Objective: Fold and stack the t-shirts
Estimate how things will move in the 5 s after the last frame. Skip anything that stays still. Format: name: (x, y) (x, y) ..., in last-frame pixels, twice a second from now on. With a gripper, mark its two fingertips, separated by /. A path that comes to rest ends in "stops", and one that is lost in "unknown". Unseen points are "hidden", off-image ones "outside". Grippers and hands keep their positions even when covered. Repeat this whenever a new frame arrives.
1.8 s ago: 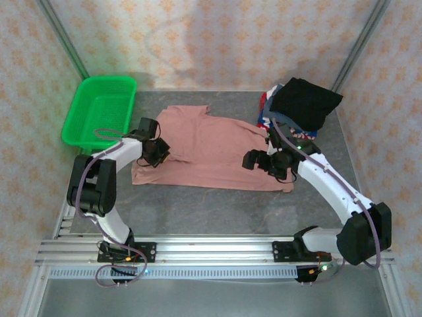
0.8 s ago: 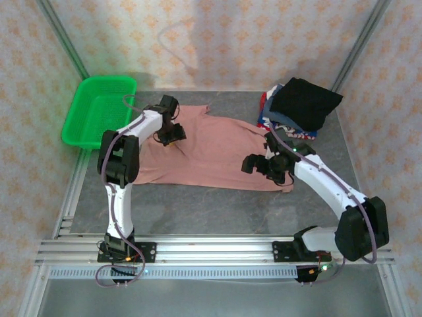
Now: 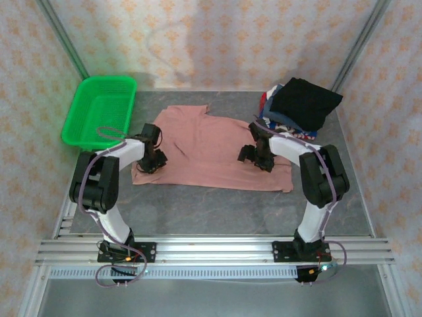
pink t-shirt: (210, 153) (210, 167) (207, 176) (207, 176) (207, 176) (207, 176) (210, 172) (210, 172) (211, 174) (208, 176) (204, 178)
robot's left gripper: (157, 168)/(161, 165) (150, 183)/(154, 180) (144, 170)/(156, 160) (165, 112)/(177, 106) (162, 118)/(174, 113) (160, 121)/(172, 117) (159, 124)/(170, 120) (157, 129)/(169, 125) (164, 151)/(174, 147) (144, 157)/(154, 152) (148, 147)/(161, 142)
robot's right gripper: (243, 161)/(261, 168) (248, 178)/(266, 184) (252, 163)/(274, 170) (267, 139)/(282, 145) (266, 140)/(280, 144) (272, 138)/(274, 139) (278, 126)/(278, 126) (254, 137)/(265, 137) (269, 148)/(281, 152) (264, 165)/(271, 168) (276, 135)/(285, 143)

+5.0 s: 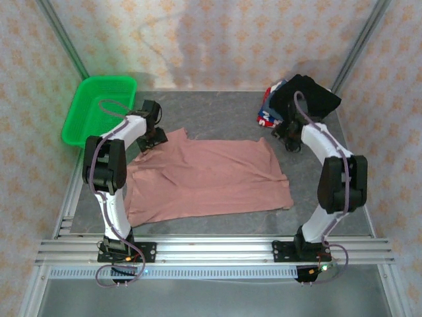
robot's left gripper: (147, 148)/(161, 142) (147, 133)/(161, 127) (146, 132)/(160, 126) (144, 136)/(158, 130) (140, 136)/(154, 129) (141, 133)/(155, 128) (145, 134)/(158, 131) (152, 137)/(152, 137) (163, 153)/(163, 153) (143, 155)/(157, 147) (151, 161)/(157, 154)
robot's right gripper: (275, 136)/(285, 144) (271, 132)/(276, 139) (259, 132)/(265, 139) (260, 136)/(263, 139) (269, 130)/(269, 130) (272, 128)/(272, 128) (273, 135)/(273, 135) (274, 133)/(274, 133) (274, 138)/(274, 138) (274, 141)/(274, 141) (274, 142)/(274, 142)

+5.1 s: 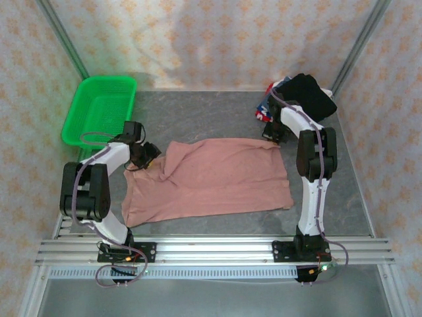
pink t-shirt: (206, 181) (206, 181) (206, 180) (206, 177) (206, 174) (206, 174) (206, 174) (206, 174) (207, 165) (207, 156) (208, 153)
robot's left gripper: (152, 161)/(158, 155) (161, 163)/(165, 160) (162, 151)/(162, 151) (156, 134)/(156, 134) (155, 155)/(160, 153) (159, 155)/(163, 152) (159, 153)/(164, 151) (160, 150)/(160, 150) (145, 113)/(145, 113) (142, 96)/(142, 96) (140, 87)/(140, 87)
robot's right gripper: (274, 142)/(274, 142) (273, 143)/(274, 143) (274, 143)/(274, 143) (276, 135)/(276, 135) (276, 137)/(276, 137) (276, 138)/(276, 138) (276, 139)/(276, 139) (276, 140)/(277, 140) (281, 128)/(281, 128) (283, 118)/(283, 118) (283, 115)/(283, 115)

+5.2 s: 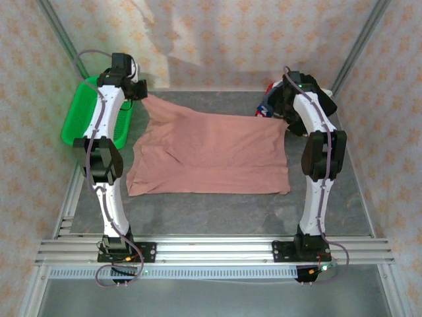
pink t-shirt: (208, 153) (208, 162) (207, 167) (206, 168) (206, 170) (206, 172) stops
robot's left gripper: (140, 93)/(140, 93) (136, 129)/(136, 129) (134, 153)/(134, 153) (132, 163)/(132, 163) (129, 169)/(133, 167) (143, 144)/(158, 139) (166, 152)/(174, 151) (169, 157)/(173, 156) (169, 162)/(169, 162) (166, 183)/(169, 182) (166, 154)/(176, 147)
robot's right gripper: (283, 117)/(283, 117) (285, 136)/(285, 136) (285, 155)/(285, 155) (284, 164)/(284, 164) (279, 167)/(285, 170) (262, 158)/(281, 167) (251, 156)/(270, 162) (250, 153)/(269, 159) (249, 152)/(269, 158) (249, 151)/(268, 157) (251, 144)/(271, 153)

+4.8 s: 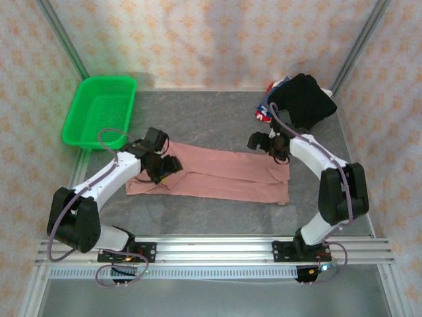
robot's left gripper: (167, 177)/(179, 171) (161, 163)/(170, 157) (157, 165)/(166, 160) (157, 164)/(166, 159) (157, 164)/(166, 159) (158, 163)/(165, 159) (159, 162)/(167, 157) (175, 132)/(186, 127) (168, 140)/(178, 135) (163, 141)/(170, 137) (163, 141)/(171, 137)
robot's right gripper: (252, 146)/(272, 153) (253, 156)/(273, 165) (261, 150)/(272, 153) (262, 159)/(269, 159) (273, 154)/(273, 154) (295, 154)/(295, 154) (299, 160)/(303, 162) (281, 150)/(291, 154) (282, 153)/(282, 153) (302, 147)/(302, 147) (278, 150)/(290, 157)

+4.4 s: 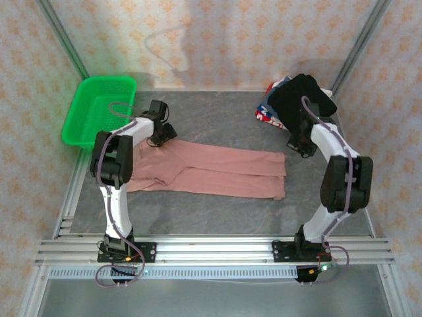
pink t-shirt: (203, 169) (205, 168) (206, 166) (208, 164) (207, 164) (206, 164) (206, 164) (206, 164) (206, 162) stops
robot's left gripper: (164, 141)/(172, 136) (163, 141)/(171, 137) (163, 141)/(171, 137) (164, 141)/(169, 138) (165, 141)/(170, 139) (165, 140)/(170, 138) (167, 138)/(173, 135) (170, 147)/(177, 144) (169, 152)/(175, 149) (166, 152)/(172, 149) (167, 150)/(172, 148)
robot's right gripper: (297, 151)/(297, 151) (281, 149)/(293, 157) (279, 152)/(280, 152) (297, 147)/(297, 147) (308, 143)/(315, 149) (259, 143)/(267, 147) (270, 145)/(277, 148) (270, 148)/(274, 150) (273, 150)/(273, 150) (284, 138)/(284, 138) (283, 127)/(287, 132)

